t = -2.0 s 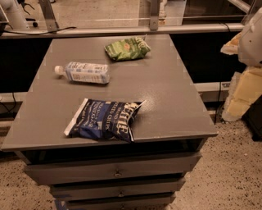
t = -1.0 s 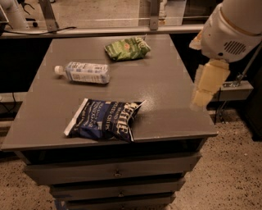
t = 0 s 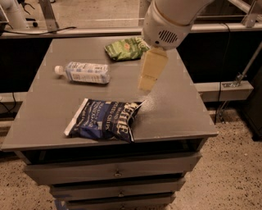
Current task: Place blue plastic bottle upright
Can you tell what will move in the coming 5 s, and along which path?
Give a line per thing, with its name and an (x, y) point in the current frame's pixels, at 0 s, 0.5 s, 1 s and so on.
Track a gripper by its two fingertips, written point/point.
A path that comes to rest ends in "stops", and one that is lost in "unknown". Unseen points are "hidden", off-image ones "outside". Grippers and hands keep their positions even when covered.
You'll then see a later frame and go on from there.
clear plastic water bottle: (84, 73) (84, 73) (84, 73) (84, 73) (84, 73) (84, 73) (83, 73) (81, 70) (79, 67) (77, 61) (72, 51)
robot gripper: (143, 92)/(143, 38) (129, 88)/(131, 40) (106, 84)/(109, 47) (95, 83)/(98, 50) (85, 82)/(87, 53) (79, 83)/(81, 56) (75, 84)/(77, 60) (74, 82)/(76, 61) (73, 80)/(75, 63) (71, 72)/(73, 56) (65, 61)/(69, 46)

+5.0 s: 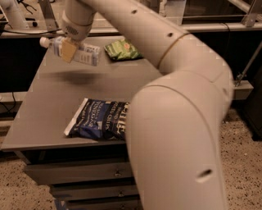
clear plastic water bottle: (72, 51) (74, 47) (80, 38) (97, 34) (104, 35) (105, 38) (107, 43) (114, 50) (118, 54) (121, 56) (122, 57)
robot gripper: (65, 61)/(69, 46) (65, 57)/(71, 42) (70, 48)/(76, 32) (87, 42)/(93, 28) (94, 42)/(99, 29) (95, 45)/(100, 31) (97, 50)/(103, 36) (103, 56)/(110, 43) (107, 60)/(114, 47) (110, 61)/(119, 50) (110, 62)/(120, 51)

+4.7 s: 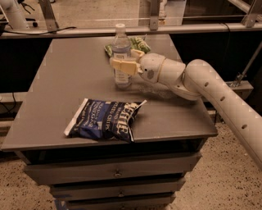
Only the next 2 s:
robot gripper: (111, 62)/(120, 50) (110, 63)/(121, 51) (112, 71)/(131, 53) (121, 80)/(148, 53) (140, 82)/(167, 50)

